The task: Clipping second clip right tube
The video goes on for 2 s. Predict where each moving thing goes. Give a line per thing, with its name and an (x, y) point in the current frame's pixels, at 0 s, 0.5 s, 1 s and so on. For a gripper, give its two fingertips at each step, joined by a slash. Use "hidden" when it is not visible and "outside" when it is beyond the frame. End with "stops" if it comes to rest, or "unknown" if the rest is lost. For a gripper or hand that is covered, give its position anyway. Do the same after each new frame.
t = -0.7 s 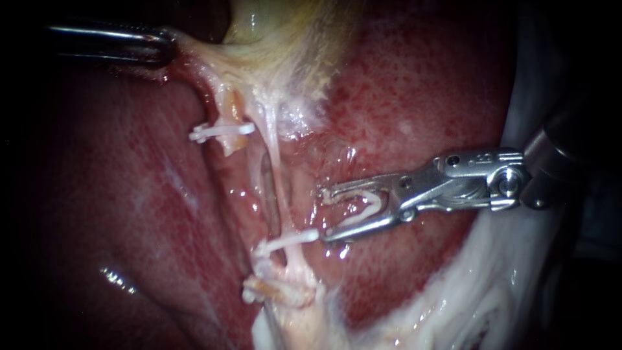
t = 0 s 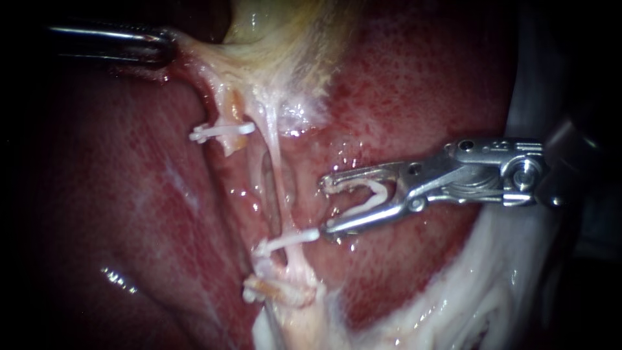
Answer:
white surgical clip: (356, 201) (328, 204) (301, 220) (283, 234) (276, 239)
right clip applier gripper: (322, 182)/(322, 229) (294, 185)/(294, 232) (266, 202)/(268, 248) (246, 217)/(251, 263) (239, 224)/(243, 268)

